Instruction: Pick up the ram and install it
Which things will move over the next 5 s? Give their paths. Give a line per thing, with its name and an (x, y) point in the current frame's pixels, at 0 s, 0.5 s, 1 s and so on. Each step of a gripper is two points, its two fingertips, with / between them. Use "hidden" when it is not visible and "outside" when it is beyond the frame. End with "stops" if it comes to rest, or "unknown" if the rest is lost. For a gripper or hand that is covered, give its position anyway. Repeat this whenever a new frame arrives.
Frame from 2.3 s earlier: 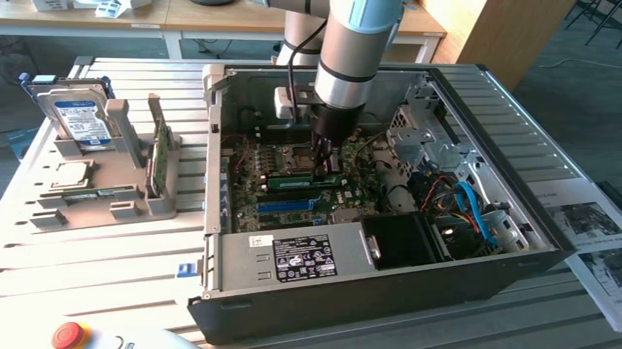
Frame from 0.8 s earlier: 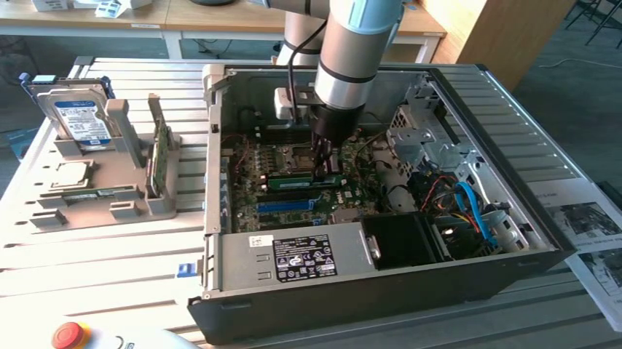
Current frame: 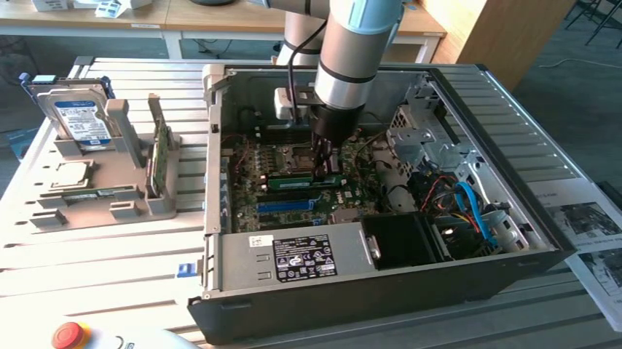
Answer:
gripper: (315, 180)/(315, 181) (315, 180)/(315, 181) (315, 179)/(316, 183) (314, 177)/(316, 184) (314, 177)/(316, 184) (314, 177)/(316, 184) (315, 177)/(316, 183) (315, 174)/(317, 181) (316, 172)/(317, 178) stops

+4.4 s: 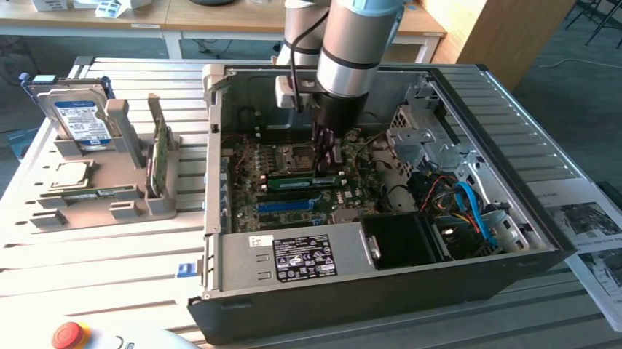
gripper: (316, 170)/(318, 177) (317, 168)/(318, 174) (318, 165)/(319, 172) (319, 161)/(320, 168) (320, 157)/(322, 164) (321, 153)/(323, 159) (323, 148)/(324, 155) (324, 144)/(326, 151) (325, 140)/(327, 147) (326, 136)/(328, 143) (327, 133)/(329, 140)

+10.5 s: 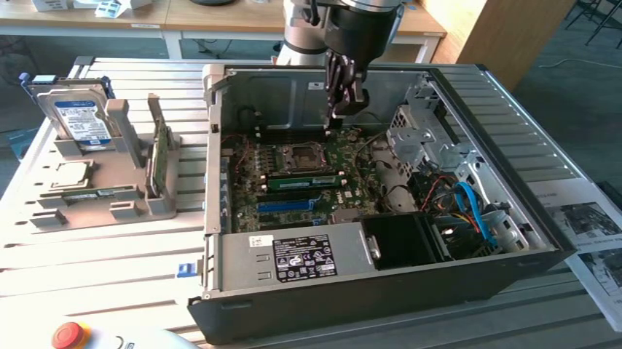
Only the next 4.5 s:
gripper: (332, 128)/(332, 128) (332, 128)/(332, 128) (332, 128)/(332, 128) (333, 127)/(333, 128) (333, 127)/(333, 127) (333, 127)/(333, 127) (337, 128)/(337, 128) (344, 128)/(344, 128) (350, 128)/(350, 128) (355, 128)/(355, 128)

